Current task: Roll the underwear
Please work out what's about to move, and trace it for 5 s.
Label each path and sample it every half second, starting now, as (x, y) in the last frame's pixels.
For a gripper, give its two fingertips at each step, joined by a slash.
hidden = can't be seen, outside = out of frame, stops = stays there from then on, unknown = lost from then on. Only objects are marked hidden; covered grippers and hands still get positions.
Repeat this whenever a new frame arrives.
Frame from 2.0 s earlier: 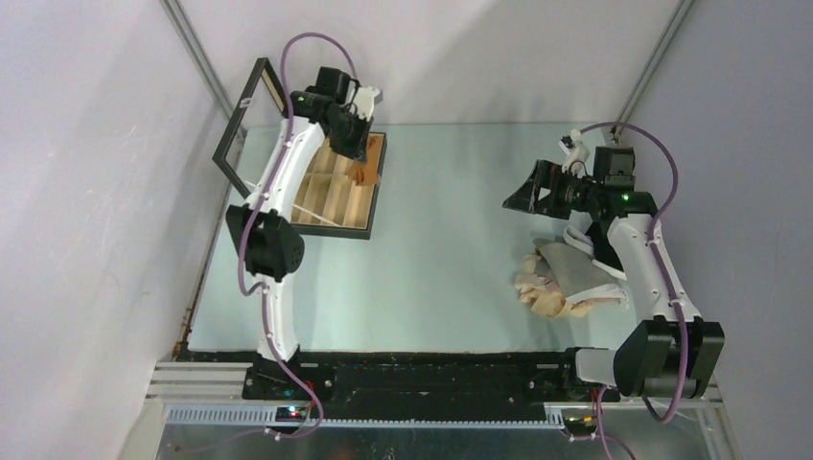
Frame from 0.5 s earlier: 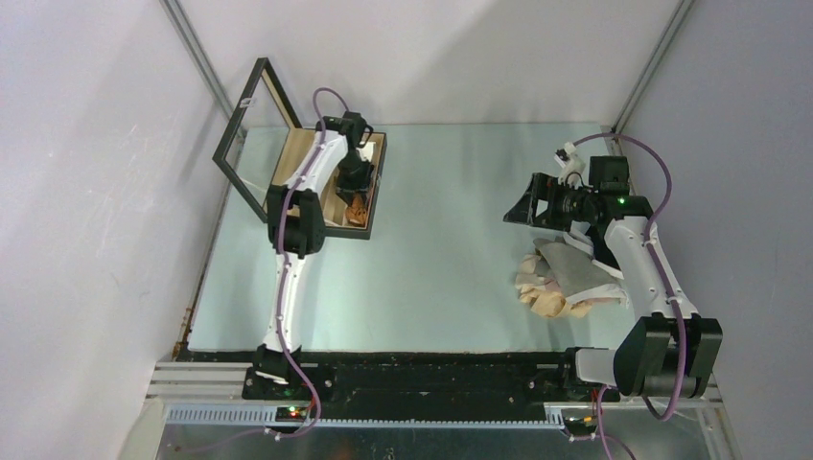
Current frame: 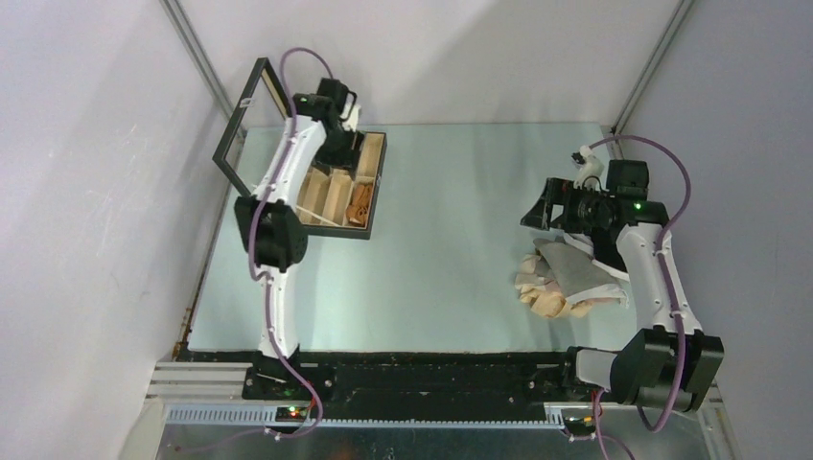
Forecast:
grey underwear with white trim: (578, 271) (578, 271) (578, 271) (581, 266) (551, 250) (575, 270) (576, 274) (574, 275) (572, 276) (571, 276) (523, 250)
robot's left gripper: (331, 174)/(353, 178) (345, 164)/(367, 169) (384, 218)/(403, 226) (381, 214)/(401, 223) (387, 202)/(406, 211) (388, 204)/(407, 213) (386, 208)/(405, 218) (386, 210)/(406, 220) (382, 210)/(403, 220) stops
robot's right gripper: (523, 221)/(549, 223) (552, 255)/(565, 251) (588, 254)/(610, 252) (607, 233)/(607, 233) (576, 218)/(576, 218) (581, 244)/(601, 241) (560, 289)/(574, 280) (544, 275)/(559, 264) (530, 250)/(542, 238) (542, 243)/(543, 242) (488, 204)/(488, 204)

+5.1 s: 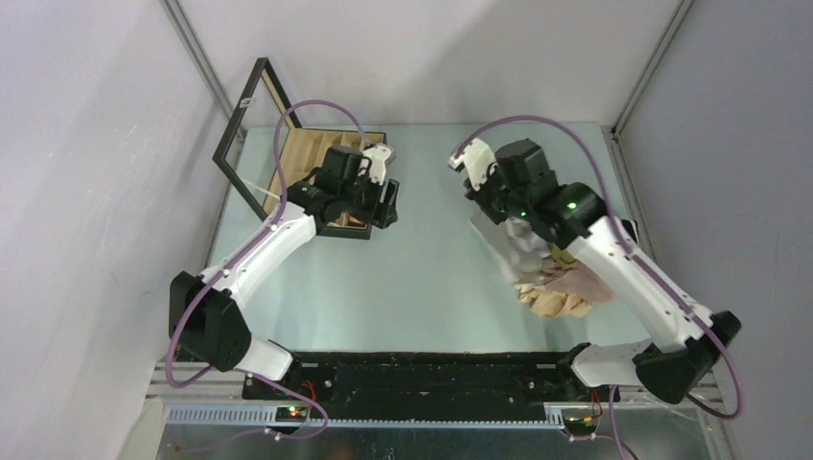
grey underwear with white trim: (513, 245) (458, 289) (488, 318) (488, 318) (488, 318) (488, 318) (488, 318) (488, 317) (488, 293) (487, 169) (444, 227)
robot's left gripper: (374, 207)/(396, 217) (352, 202)/(375, 209) (392, 236)/(409, 244) (428, 273)/(440, 281) (463, 229)/(478, 234) (499, 235)/(515, 233) (513, 252)/(531, 252) (530, 260)/(542, 262) (525, 227)/(525, 227) (514, 151)/(514, 151) (428, 204)/(428, 204)
robot's right gripper: (480, 199)/(480, 199) (493, 221)/(493, 221) (535, 257)/(544, 255) (531, 259)/(554, 263) (517, 257)/(538, 263) (523, 245)/(543, 252) (546, 244)/(564, 256) (560, 243)/(578, 258) (559, 235)/(576, 250) (561, 201)/(578, 210) (535, 216)/(553, 219)

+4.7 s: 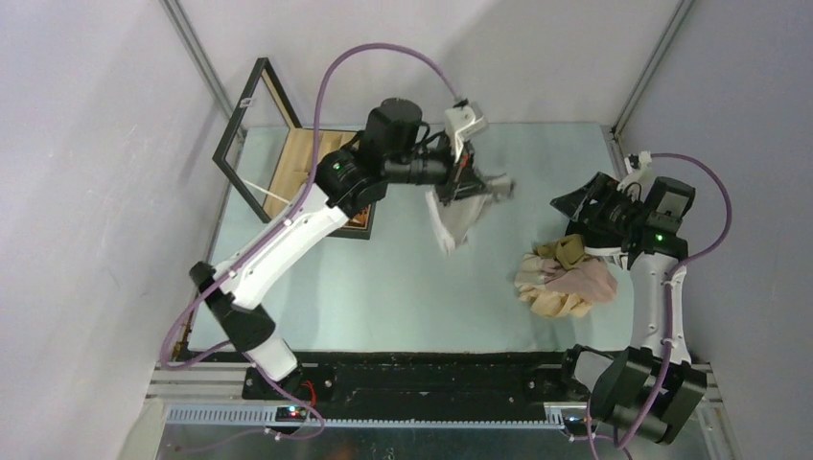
grey underwear with white trim: (464, 208) (430, 241) (406, 263) (406, 263) (410, 256) (422, 241) (425, 270) (432, 287) (442, 294) (447, 291) (447, 291)
robot's left gripper: (492, 188)/(492, 188) (383, 208)/(383, 208) (371, 214)/(371, 214) (368, 212)/(368, 212) (368, 213)/(368, 213) (363, 203)/(363, 203) (373, 232)/(373, 232) (358, 247)/(358, 247) (397, 223)/(407, 223) (393, 241)/(409, 243) (395, 248)/(402, 250)
robot's right gripper: (554, 201)/(571, 209) (508, 236)/(526, 237) (457, 265)/(473, 261) (458, 258)/(473, 261) (461, 257)/(461, 257) (487, 202)/(487, 202) (491, 254)/(491, 254) (487, 269)/(487, 269) (503, 250)/(503, 250) (510, 246)/(510, 246) (511, 248)/(511, 248)

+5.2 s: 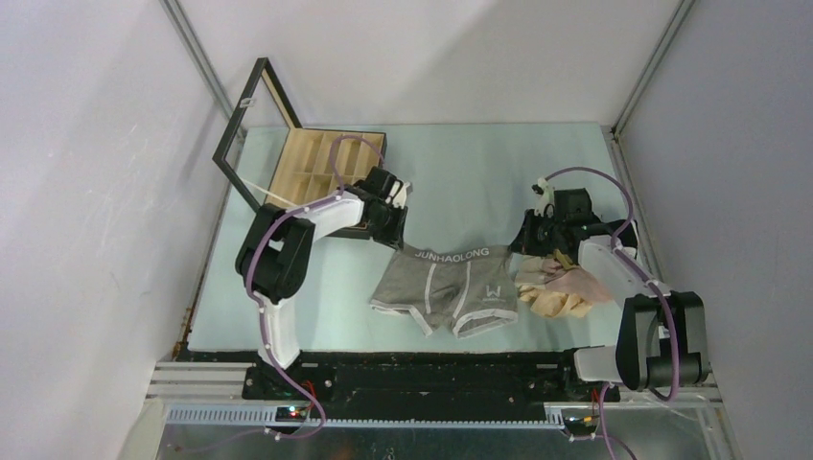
grey underwear with white trim: (447, 291) (444, 278) (436, 273) stops
robot's left gripper: (399, 247)/(402, 248) (388, 244)/(388, 244) (372, 235)/(378, 237) (364, 235)/(376, 238) (368, 233)/(379, 235) (363, 234)/(373, 235) (378, 235)/(382, 235) (381, 240)/(381, 240) stops
robot's right gripper: (510, 248)/(510, 248) (506, 238)/(506, 238) (499, 217)/(508, 218) (465, 225)/(471, 221) (456, 239)/(460, 236) (459, 249)/(464, 245) (458, 250)/(462, 246) (392, 285)/(393, 273) (364, 306)/(363, 294) (362, 304)/(360, 294) (360, 301)/(360, 301)

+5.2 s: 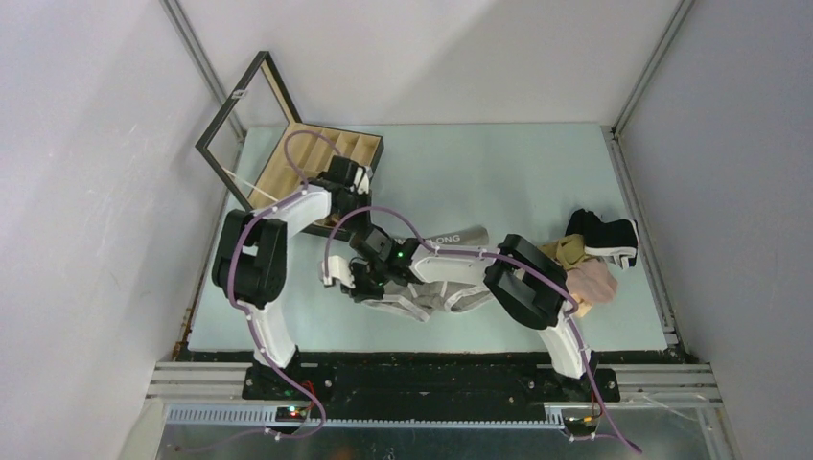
grey underwear with white trim: (431, 272) (418, 269) (429, 268) (440, 266) (448, 265) stops
robot's left gripper: (372, 233)/(372, 233) (363, 222)/(363, 222) (403, 203)/(403, 203) (446, 200)/(446, 200) (465, 213)/(465, 213) (462, 212)/(462, 212) (457, 212)/(457, 212) (464, 220)/(464, 220) (461, 200)/(478, 203) (435, 257)/(449, 263) (430, 286)/(438, 299)
robot's right gripper: (355, 300)/(355, 300) (343, 282)/(343, 282) (386, 269)/(386, 269) (438, 269)/(438, 269) (461, 281)/(461, 281) (465, 280)/(465, 280) (459, 281)/(459, 281) (466, 288)/(467, 287) (501, 244)/(510, 246) (481, 232)/(491, 235) (475, 238)/(482, 241)

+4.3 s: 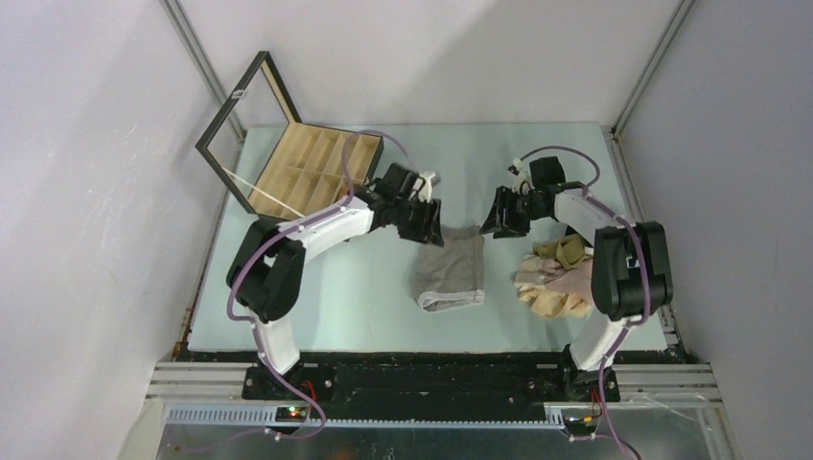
grey underwear with white trim: (451, 267) (451, 267) (451, 268) (445, 273) (441, 274) (440, 274) (440, 274) (437, 261) (434, 246) stops
robot's left gripper: (430, 242)/(444, 244) (433, 283)/(442, 296) (426, 294)/(429, 300) (419, 300)/(420, 301) (409, 301)/(412, 317) (413, 242)/(423, 250) (425, 239)/(428, 239) (440, 202)/(449, 204) (405, 196)/(415, 198) (405, 246)/(411, 247) (398, 231)/(410, 235)
robot's right gripper: (482, 231)/(493, 235) (479, 237)/(485, 239) (476, 240)/(476, 240) (479, 252)/(479, 252) (475, 255)/(483, 258) (469, 245)/(472, 246) (467, 251)/(469, 252) (464, 254)/(468, 255) (460, 199)/(463, 199) (437, 221)/(437, 221) (454, 222)/(454, 222)

